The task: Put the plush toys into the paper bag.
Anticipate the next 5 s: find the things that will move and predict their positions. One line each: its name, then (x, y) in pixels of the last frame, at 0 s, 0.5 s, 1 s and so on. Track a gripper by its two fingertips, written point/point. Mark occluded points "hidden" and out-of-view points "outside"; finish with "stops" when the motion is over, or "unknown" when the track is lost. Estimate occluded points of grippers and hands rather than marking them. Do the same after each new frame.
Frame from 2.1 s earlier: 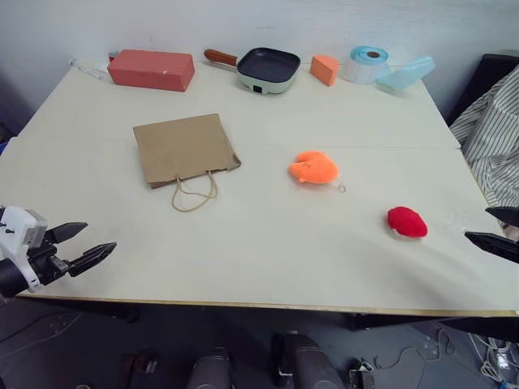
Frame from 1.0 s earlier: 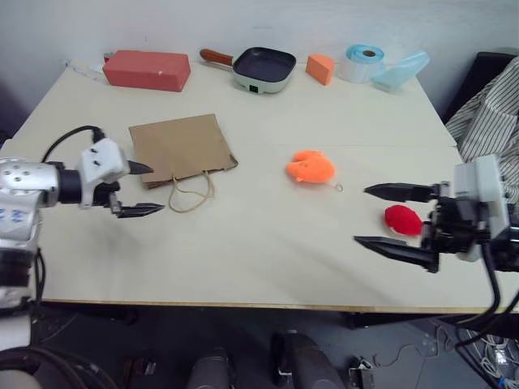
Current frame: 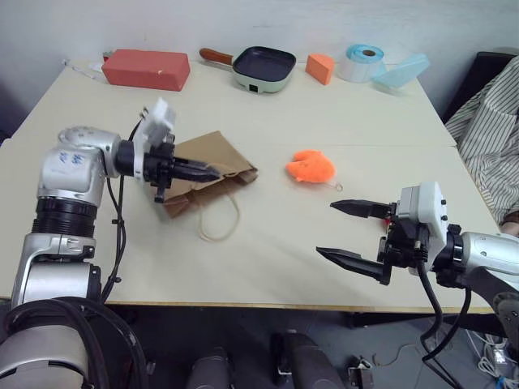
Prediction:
brown paper bag: (203, 173) (258, 200) (264, 194) (261, 208) (256, 221) (257, 214) (260, 207) (260, 201) (255, 192) (255, 188) (257, 194)
orange plush toy: (311, 168) (306, 165) (302, 164) (299, 163) (294, 162) stops
red plush toy: (403, 220) (398, 217) (397, 216) (394, 215) stops
left gripper: (220, 176)/(217, 170) (282, 179)/(279, 174) (293, 158)/(289, 154) (297, 142)/(293, 138) (298, 135)/(293, 131) (288, 107)/(283, 104) (281, 95)/(276, 92) (280, 88)/(275, 85) (276, 61)/(271, 57) (278, 53)/(273, 49) (279, 93)/(274, 89)
right gripper: (315, 249)/(329, 205) (261, 216)/(264, 212) (257, 213)/(260, 209) (241, 217)/(244, 213) (231, 223)/(233, 218) (230, 226)/(234, 215) (234, 226)/(240, 205) (233, 222)/(244, 197) (233, 213)/(252, 187) (234, 211)/(252, 187) (249, 215)/(254, 207)

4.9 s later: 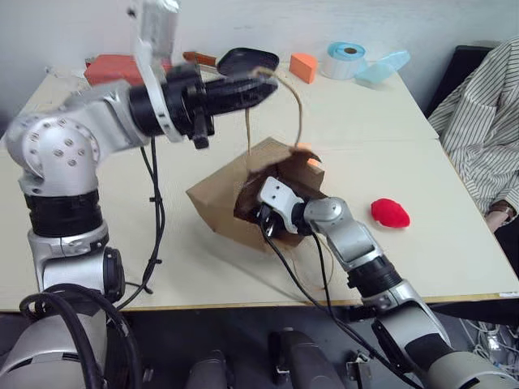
brown paper bag: (255, 194) (263, 193) (266, 193) (267, 194) (267, 196) (269, 194) (277, 186) (282, 188) (282, 186) (277, 173) (271, 162)
orange plush toy: (294, 162) hidden (303, 160) (321, 151) (338, 143) (373, 137) (369, 163) (330, 188) (293, 205) (285, 186) (285, 171)
red plush toy: (390, 213) (397, 216) (397, 216) (399, 216) (401, 217) (405, 219) (402, 218) (402, 218) (402, 218) (395, 215) hidden
left gripper: (278, 83)/(273, 79) (282, 131)/(278, 127) (264, 149)/(261, 144) (261, 143)/(258, 139) (259, 138)/(255, 133) (263, 123)/(259, 120) (292, 122)/(287, 118) (308, 129)/(304, 125) (322, 135)/(318, 130) stops
right gripper: (241, 214)/(246, 205) (283, 221)/(286, 217) (398, 200)/(410, 190) (383, 181)/(392, 173) (367, 162)/(373, 156) (376, 148)/(380, 144) (377, 177)/(382, 172) (335, 195)/(340, 190) (296, 205)/(300, 201) (286, 190)/(290, 185) (284, 171)/(288, 167)

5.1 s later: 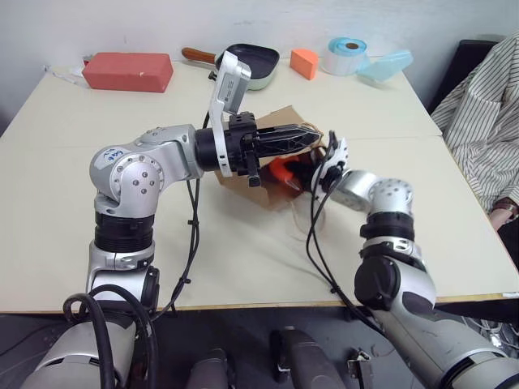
brown paper bag: (270, 160) (269, 162) (271, 170) (273, 170) (272, 168) (267, 168) (257, 176) stops
orange plush toy: (285, 168) (284, 170) (286, 173) (288, 174) (286, 173) (281, 174) (275, 180) (274, 176) stops
red plush toy: hidden (392, 211) hidden (400, 215) (343, 199) (261, 182) (259, 193) stops
left gripper: (320, 135)/(316, 131) (314, 134)/(310, 130) (308, 130)/(304, 126) (305, 130)/(301, 126) (307, 131)/(303, 127) (313, 133)/(309, 129) (312, 135)/(308, 131) (312, 137)/(308, 133) (307, 133)/(303, 129) (304, 129)/(300, 125) (304, 129)/(300, 125)
right gripper: (284, 168)/(288, 164) (287, 176)/(296, 170) (329, 199)/(356, 190) (385, 216)/(406, 206) (327, 205)/(344, 193) (249, 194)/(266, 176) (263, 218)/(283, 196) (307, 244)/(323, 236) (300, 233)/(303, 232) (305, 246)/(309, 244) (294, 239)/(297, 238)

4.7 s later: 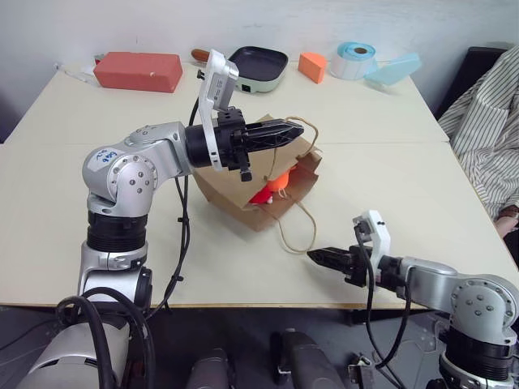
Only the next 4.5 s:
brown paper bag: (258, 173) (255, 173) (291, 175) (311, 179) (313, 180) (311, 179) (312, 176) (318, 180) (326, 189) (335, 198)
orange plush toy: (275, 174) (272, 174) (306, 179) (321, 186) (316, 185) (312, 184) hidden hidden hidden hidden
red plush toy: (258, 192) (255, 192) (288, 192) hidden hidden hidden hidden hidden hidden hidden
left gripper: (304, 129)/(300, 125) (304, 129)/(300, 125) (291, 98)/(286, 95) (280, 96)/(274, 90) (247, 144)/(235, 126) (259, 190)/(245, 159) (281, 206)/(266, 174) (285, 201)/(272, 176) (285, 194)/(276, 179) (285, 188)/(280, 181)
right gripper: (307, 253)/(310, 251) (285, 230)/(289, 229) (325, 167)/(331, 164) (340, 139)/(347, 133) (359, 161)/(370, 150) (325, 195)/(332, 188) (293, 207)/(297, 205) (312, 213)/(317, 205) (349, 228)/(355, 211) (386, 243)/(392, 217)

